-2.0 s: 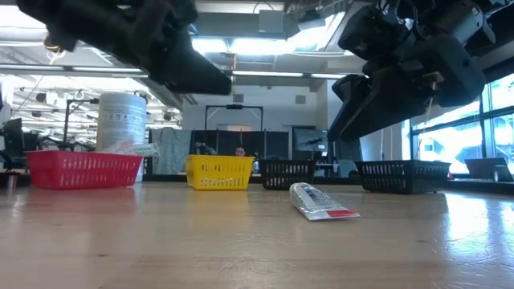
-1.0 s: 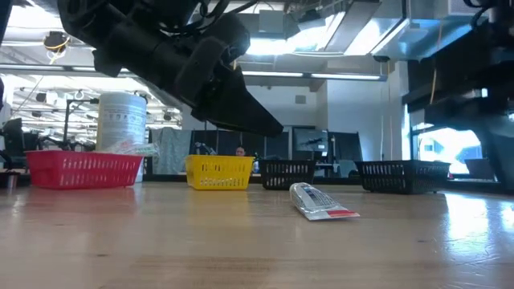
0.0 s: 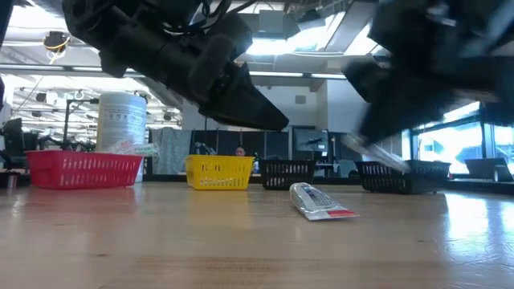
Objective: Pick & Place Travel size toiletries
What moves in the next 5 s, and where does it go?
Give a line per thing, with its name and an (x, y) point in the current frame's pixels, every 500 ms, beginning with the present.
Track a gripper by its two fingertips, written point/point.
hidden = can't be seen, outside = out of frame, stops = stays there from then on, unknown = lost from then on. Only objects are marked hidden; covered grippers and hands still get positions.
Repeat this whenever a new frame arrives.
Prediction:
clear-wrapped toiletry packet: (375, 153) (354, 129) (333, 105) (312, 82) (289, 95) (271, 83) (273, 105) (229, 116) (216, 144) (218, 181) (218, 181)
robot's left gripper: (281, 127)/(285, 124) (283, 127)/(288, 125) (291, 101)/(299, 98) (296, 93)/(303, 91) (298, 94)/(303, 91) (297, 102)/(299, 102) (288, 119)/(289, 119) (235, 119)/(236, 119) (219, 155)/(220, 156) (217, 162)/(222, 165) (249, 135)/(253, 136)
robot's right gripper: (368, 150)/(361, 147) (317, 86)/(313, 83) (332, 80)/(330, 78) (301, 65)/(300, 67) (279, 78)/(278, 80) (268, 72)/(268, 73) (273, 93)/(274, 96) (286, 123)/(289, 121) (285, 122)/(287, 121) (285, 122)/(287, 121) (292, 127)/(289, 128)

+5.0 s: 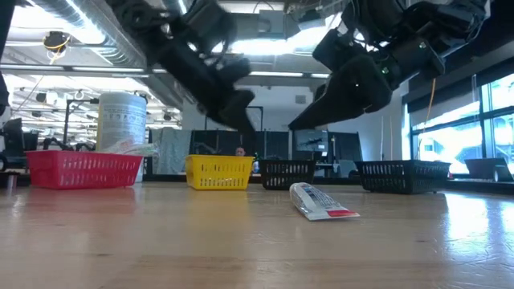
white and red toothpaste tube: (320, 202) (320, 202) (318, 201) (320, 198) (325, 195) (329, 191) (322, 153) (312, 127) (295, 151) (291, 169) (290, 173)
robot's left gripper: (249, 135)/(253, 136) (266, 115)/(270, 117) (260, 123)/(264, 124) (246, 136)/(249, 139) (231, 147)/(234, 149) (222, 146)/(225, 147) (222, 80)/(225, 78) (220, 75)/(223, 74) (219, 75)/(223, 74) (218, 76)/(222, 75) (177, 27)/(180, 26)
robot's right gripper: (292, 127)/(289, 128) (325, 119)/(304, 127) (306, 180)/(272, 169) (330, 184)/(293, 174) (312, 177)/(314, 182) (300, 209)/(306, 205) (299, 208)/(299, 207) (297, 124)/(298, 122) (284, 157)/(285, 155) (286, 160)/(288, 152) (341, 93)/(334, 97)

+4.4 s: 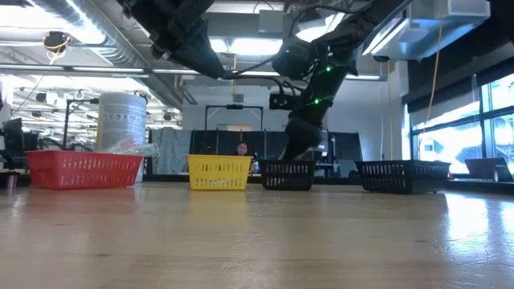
white and red toothpaste tube: (291, 168) (290, 172) (289, 176) stops
robot's left gripper: (219, 75)/(223, 74) (189, 34)/(192, 32) (138, 26)/(139, 24) (130, 49)/(130, 46) (156, 11)/(151, 8) (124, 8)/(117, 4) (107, 15)/(99, 13) (109, 29)/(102, 27) (111, 35)/(103, 31) stops
robot's right gripper: (284, 161)/(286, 154) (332, 108)/(326, 110) (385, 60)/(373, 70) (400, 44)/(389, 52) (408, 30)/(399, 38) (411, 37)/(402, 43) (416, 47)/(408, 52) (414, 54)/(407, 59) (414, 57)/(405, 65) stops

